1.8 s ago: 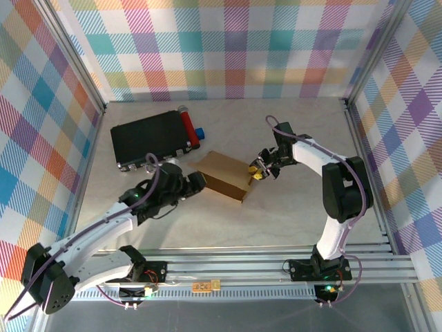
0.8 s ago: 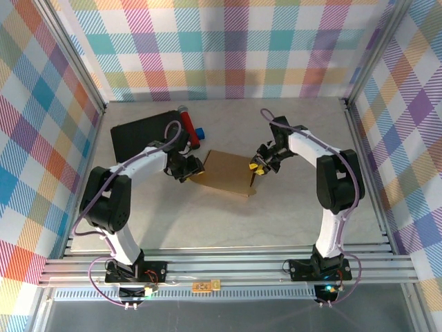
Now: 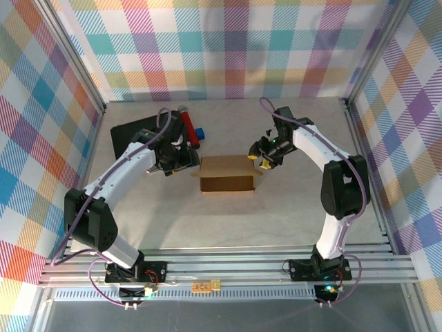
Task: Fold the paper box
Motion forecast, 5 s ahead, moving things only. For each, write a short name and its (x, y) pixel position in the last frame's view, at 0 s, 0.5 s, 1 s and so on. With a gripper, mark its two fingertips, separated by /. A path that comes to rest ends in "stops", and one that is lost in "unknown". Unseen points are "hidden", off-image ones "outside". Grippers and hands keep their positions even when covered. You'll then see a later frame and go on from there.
brown cardboard box: (227, 174) (228, 173) (229, 173) (230, 173) (229, 171) (229, 170) (230, 160) (230, 156) (229, 155) (231, 154) (221, 161)
robot's left gripper: (178, 170)/(194, 165) (190, 173)/(203, 168) (196, 177)/(206, 173) (201, 172)/(205, 171) (201, 172)/(204, 171) (199, 172)/(204, 170) (184, 161)/(193, 148) (193, 169)/(197, 150) (207, 165)/(207, 148) (213, 160)/(212, 150) (203, 167)/(201, 156)
robot's right gripper: (250, 159)/(259, 165) (250, 167)/(258, 172) (252, 166)/(262, 172) (254, 159)/(261, 166) (253, 169)/(260, 177) (242, 168)/(247, 173) (244, 156)/(247, 163) (246, 149)/(248, 158) (245, 148)/(248, 157) (246, 148)/(249, 159) (245, 142)/(252, 158)

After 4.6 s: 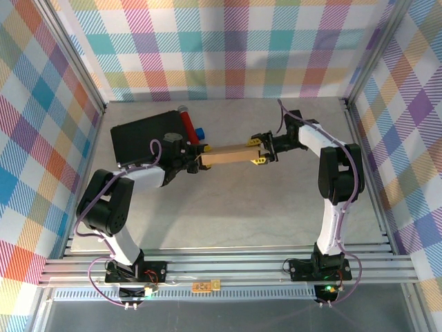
brown cardboard box: (231, 154) (219, 163) (213, 168) (207, 173) (203, 176) stops
robot's left gripper: (213, 160)/(212, 151) (197, 171)/(196, 161) (183, 187)/(183, 178) (182, 186)/(182, 177) (182, 187)/(183, 177) (182, 186)/(183, 177) (182, 187)/(182, 178) (182, 188)/(182, 180) (182, 189)/(182, 180) (183, 188)/(183, 180) (172, 192)/(173, 172)
robot's right gripper: (246, 146)/(250, 159) (248, 138)/(255, 155) (251, 153)/(256, 155) (238, 167)/(243, 163) (236, 170)/(240, 166) (237, 168)/(238, 168) (234, 167)/(235, 167) (232, 165)/(232, 165) stops

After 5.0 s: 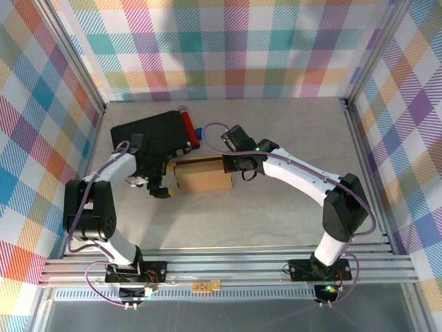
brown cardboard box: (202, 174) (202, 174) (202, 174) (202, 174) (200, 174) (200, 174) (200, 175) (202, 178) (205, 182) (208, 187) (209, 187)
robot's left gripper: (172, 192)/(172, 172) (151, 167)/(156, 162) (158, 166)/(167, 167) (164, 162)/(171, 164) (169, 162)/(170, 162) (170, 163)/(170, 163) (172, 164)/(172, 164) (173, 165)/(173, 165) (176, 174)/(176, 174) stops
robot's right gripper: (230, 162)/(231, 162) (230, 161)/(231, 161) (230, 162)/(230, 162) (229, 162)/(230, 162) (228, 162)/(229, 162) (228, 162)/(228, 162) (228, 161)/(229, 161) (229, 161)/(230, 161) (230, 162)/(230, 162) (232, 165)/(233, 165) (227, 171)/(240, 169)

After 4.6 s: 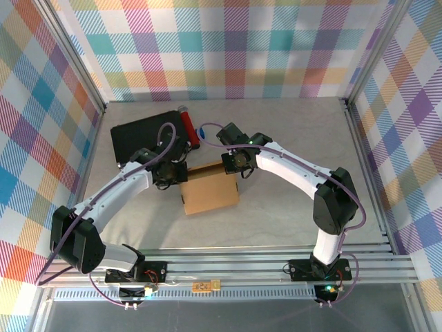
robot's left gripper: (178, 177)/(178, 177) (177, 175)/(177, 175) (178, 175)/(178, 175) (178, 175)/(178, 175) (179, 178)/(179, 178) (173, 179)/(185, 177) (166, 189)/(175, 173) (177, 187)/(179, 171) (180, 184)/(180, 180) (183, 185)/(183, 183) (188, 188)/(188, 185)
robot's right gripper: (232, 166)/(234, 166) (225, 170)/(241, 169) (226, 163)/(236, 183) (224, 163)/(231, 184) (224, 166)/(228, 180) (224, 169)/(227, 179) (224, 170)/(227, 179) (224, 171)/(227, 180) (225, 171)/(227, 179) (229, 174)/(233, 183) (235, 180)/(241, 189)

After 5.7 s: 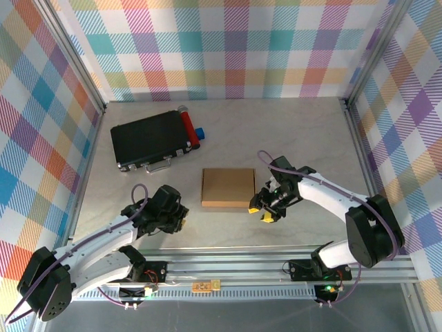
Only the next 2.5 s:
robot's left gripper: (184, 220)/(187, 214) (156, 180)/(171, 159) (117, 191)/(144, 183) (124, 188)/(149, 183) (134, 175)/(156, 170) (135, 166)/(158, 162)
robot's right gripper: (251, 212)/(261, 218) (269, 161)/(294, 169) (299, 177)/(326, 178) (290, 173)/(314, 172) (292, 164)/(315, 164) (291, 160)/(314, 160)

